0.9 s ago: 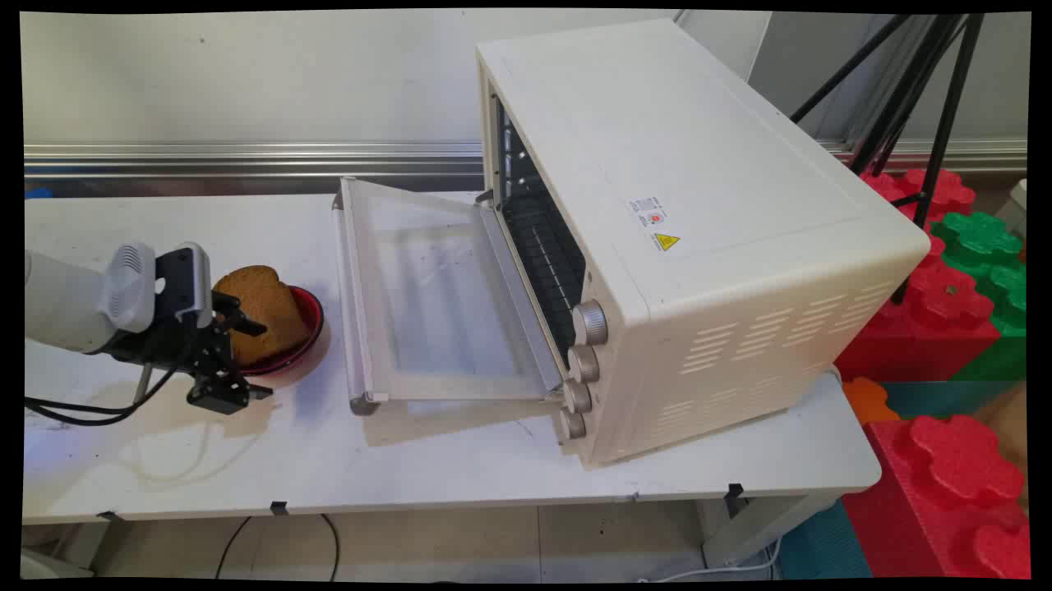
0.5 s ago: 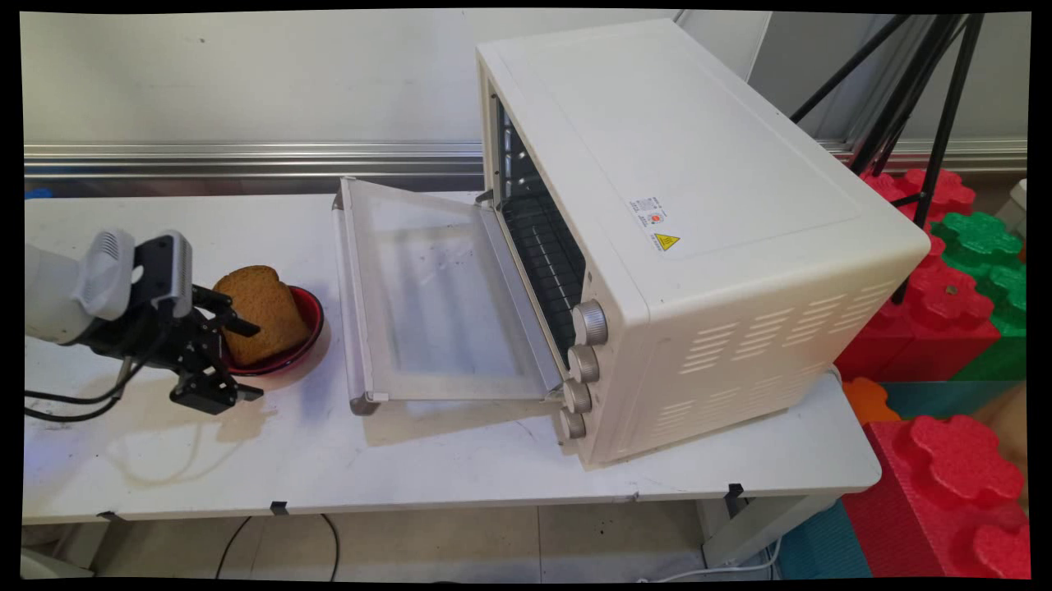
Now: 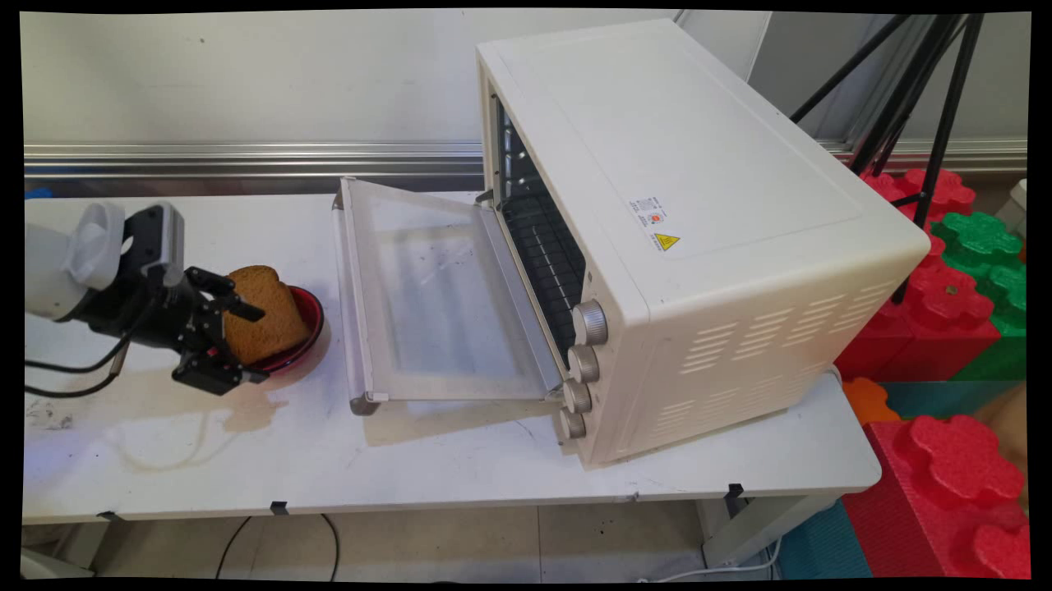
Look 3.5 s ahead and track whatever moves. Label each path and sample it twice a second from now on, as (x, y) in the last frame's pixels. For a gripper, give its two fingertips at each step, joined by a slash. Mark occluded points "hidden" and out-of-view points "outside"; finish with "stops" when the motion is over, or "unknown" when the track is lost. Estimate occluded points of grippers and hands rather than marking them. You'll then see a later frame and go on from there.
glass toaster oven door: (434, 292) (434, 292) (434, 292) (434, 292) (434, 292) (435, 287) (444, 274) (453, 259)
black robot gripper: (263, 314)/(268, 376) (286, 297)/(291, 356) (309, 297)/(314, 348) (332, 298)/(337, 341) (340, 309)/(342, 324) (356, 308)/(357, 316) (382, 287)/(381, 296) (410, 263)/(407, 272)

